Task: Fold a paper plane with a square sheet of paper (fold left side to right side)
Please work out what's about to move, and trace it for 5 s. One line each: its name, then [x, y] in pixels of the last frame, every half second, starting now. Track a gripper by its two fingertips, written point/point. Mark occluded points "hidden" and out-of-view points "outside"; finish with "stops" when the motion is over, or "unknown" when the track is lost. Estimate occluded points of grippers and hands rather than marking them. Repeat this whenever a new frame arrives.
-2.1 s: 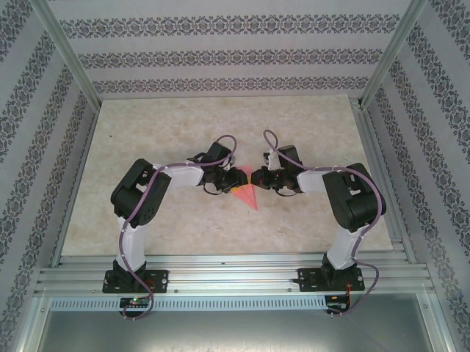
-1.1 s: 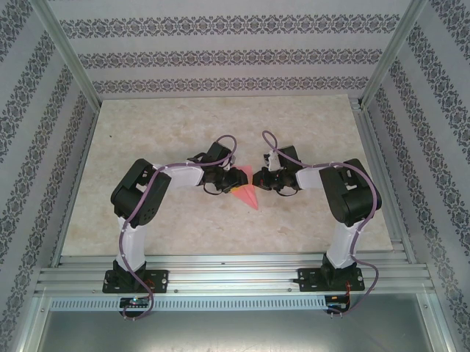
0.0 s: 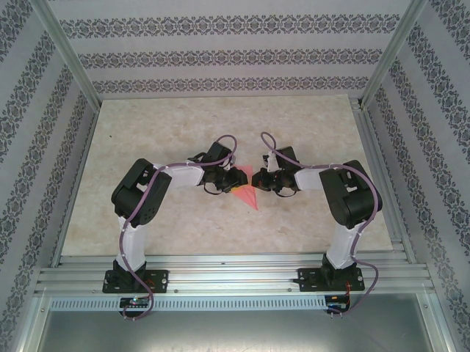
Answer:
robot's left gripper: [240, 188]/[246, 185] [240, 188]/[246, 185] [240, 188]/[246, 185] [240, 188]/[247, 184] [241, 178]/[248, 175] [246, 183]/[250, 181] [247, 182]/[251, 181] [248, 181]/[250, 180] [241, 182]/[244, 181] stops

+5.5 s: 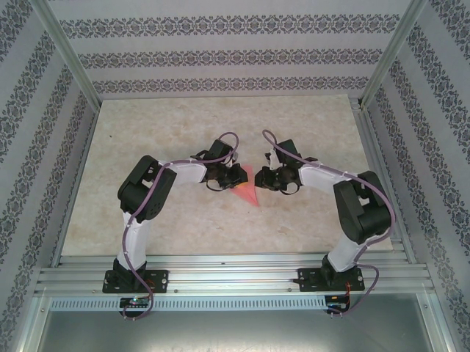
robot's right gripper: [255, 185]/[259, 186] [249, 194]/[251, 195] [250, 199]/[253, 200] [252, 202]/[254, 202] [254, 210]/[255, 210] [254, 209]/[255, 209] [251, 209]/[252, 210] [255, 215]/[255, 215] [261, 224]/[263, 224] [250, 205]/[252, 206] [252, 209]/[253, 210]

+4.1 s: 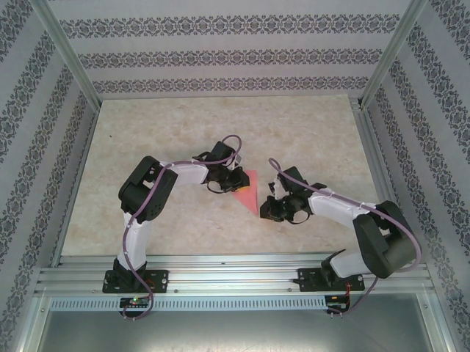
robot's left gripper: [246, 187]/[248, 186] [246, 187]/[248, 186] [241, 174]/[245, 173] [247, 194]/[247, 193] [250, 199]/[251, 198] [252, 197]/[253, 196] [249, 194]/[250, 194] [245, 186]/[247, 185] [240, 175]/[243, 174] [225, 158]/[229, 157] [213, 159]/[222, 156]
robot's right gripper: [260, 217]/[262, 218] [252, 208]/[254, 209] [252, 209]/[253, 210] [252, 209]/[253, 210] [253, 210]/[253, 210] [253, 210]/[253, 210] [253, 210]/[254, 210] [253, 210]/[253, 210] [252, 209]/[252, 210] [251, 208]/[252, 208] [260, 190]/[266, 191]

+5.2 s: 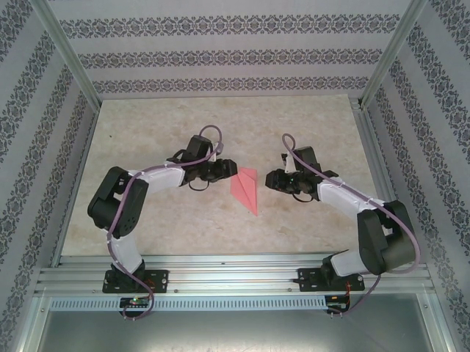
pink folded paper: [245, 188] [245, 188] [245, 188] [246, 183] [250, 162] [254, 154] [255, 152] [256, 156] [252, 165] [244, 182] [242, 186]
robot's left gripper: [228, 175]/[236, 171] [234, 180]/[243, 176] [237, 179]/[247, 175] [246, 178]/[247, 177] [250, 148]/[250, 148] [254, 140]/[255, 140] [255, 141]/[256, 141] [240, 146]/[248, 143] [153, 150]/[169, 139] [139, 173]/[155, 158] [169, 181]/[184, 169]
robot's right gripper: [266, 182]/[272, 184] [253, 189]/[258, 191] [254, 188]/[255, 189] [255, 185]/[260, 186] [262, 168]/[274, 173] [254, 167]/[260, 172] [255, 166]/[256, 169] [257, 173]/[257, 173] [261, 182]/[261, 182] [246, 194]/[249, 191] [236, 199]/[255, 187]

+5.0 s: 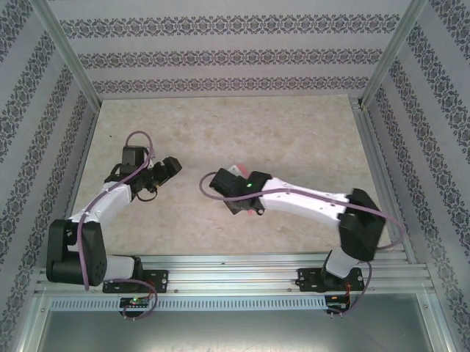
robot's left gripper: [165, 180]/[179, 168] [219, 184]/[231, 176] [230, 178]/[233, 176] [229, 168]/[229, 168] [229, 174]/[229, 174] [216, 173]/[224, 172] [215, 187]/[229, 192] [226, 200]/[242, 208] [223, 203]/[236, 209] [226, 205]/[234, 209] [234, 205]/[236, 205]
robot's right gripper: [236, 201]/[254, 188] [257, 181]/[274, 181] [263, 181]/[273, 184] [252, 180]/[261, 182] [241, 176]/[246, 177] [244, 178]/[244, 178] [242, 175]/[242, 175] [241, 183]/[241, 183] [241, 184]/[241, 184] [242, 185]/[243, 185] [255, 178]/[260, 181]

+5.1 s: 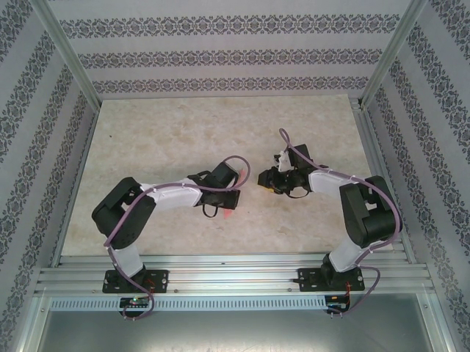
robot's left gripper: [234, 202]/[235, 202] [236, 195]/[236, 195] [238, 197]/[238, 197] [238, 199]/[239, 199] [236, 197]/[242, 196] [223, 183]/[229, 180] [228, 190]/[233, 188] [233, 186]/[236, 184] stops
robot's right gripper: [257, 183]/[262, 186] [244, 180]/[249, 184] [237, 183]/[243, 187] stops

